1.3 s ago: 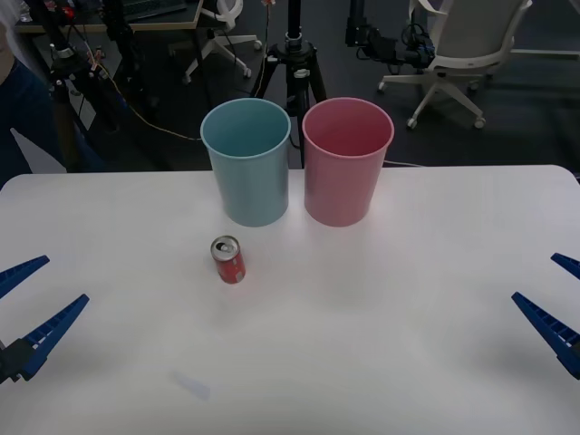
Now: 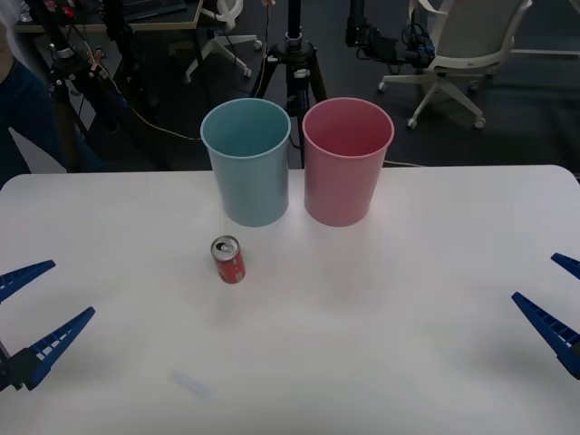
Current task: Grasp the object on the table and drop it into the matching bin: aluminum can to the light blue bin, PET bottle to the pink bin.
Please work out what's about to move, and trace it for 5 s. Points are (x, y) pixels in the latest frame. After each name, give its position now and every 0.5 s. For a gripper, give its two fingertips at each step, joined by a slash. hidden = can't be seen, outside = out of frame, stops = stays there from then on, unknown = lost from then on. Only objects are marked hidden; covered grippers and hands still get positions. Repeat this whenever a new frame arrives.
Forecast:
red aluminum soda can: (228, 259) (228, 259) (228, 259) (228, 259) (228, 259) (228, 259) (228, 259) (228, 259) (228, 259) (225, 256) (213, 255)
left gripper: (53, 263)/(93, 309) (92, 263)/(129, 308) (130, 262)/(165, 308) (167, 261)/(201, 306) (189, 255)/(224, 296) (200, 247)/(233, 287) (206, 239)/(241, 276) (212, 232)/(248, 264) (217, 232)/(254, 261) (220, 237)/(247, 254) (211, 238)/(232, 250)

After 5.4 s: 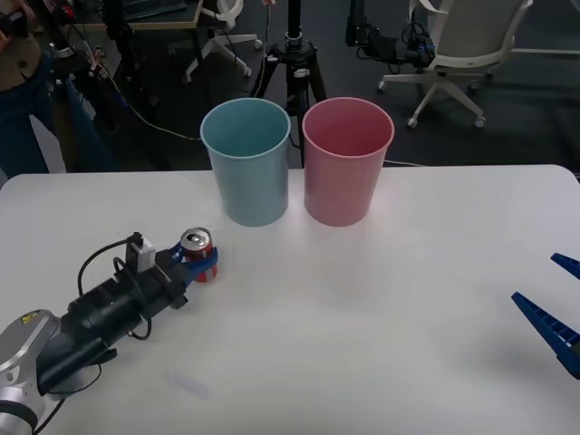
red aluminum soda can: (199, 255) (155, 244) (123, 231) (131, 192) (131, 158) (128, 126) (153, 92) (190, 70) (225, 72) (244, 87) (250, 106)
left gripper: (198, 239)/(217, 249) (152, 229)/(173, 237) (121, 216)/(142, 225) (129, 179)/(151, 187) (129, 144)/(152, 151) (126, 110)/(148, 117) (152, 76)/(174, 82) (190, 55)/(211, 61) (225, 57)/(245, 64) (242, 61)/(264, 71) (243, 58)/(271, 75)

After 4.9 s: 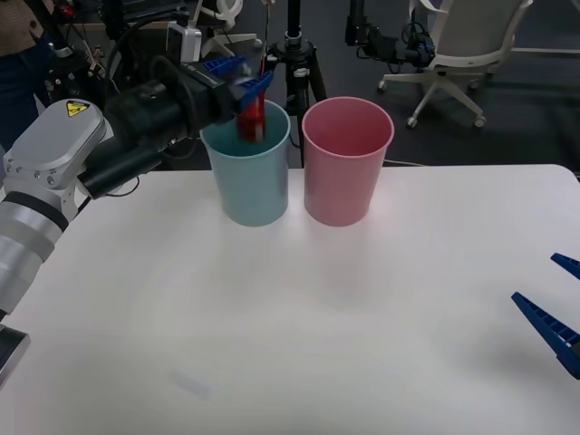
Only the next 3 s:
left gripper: (245, 58)/(272, 74) (232, 59)/(267, 80) (220, 61)/(262, 85) (185, 80)/(223, 113) (138, 122)/(178, 159) (98, 184)/(140, 223) (59, 248)/(103, 290)

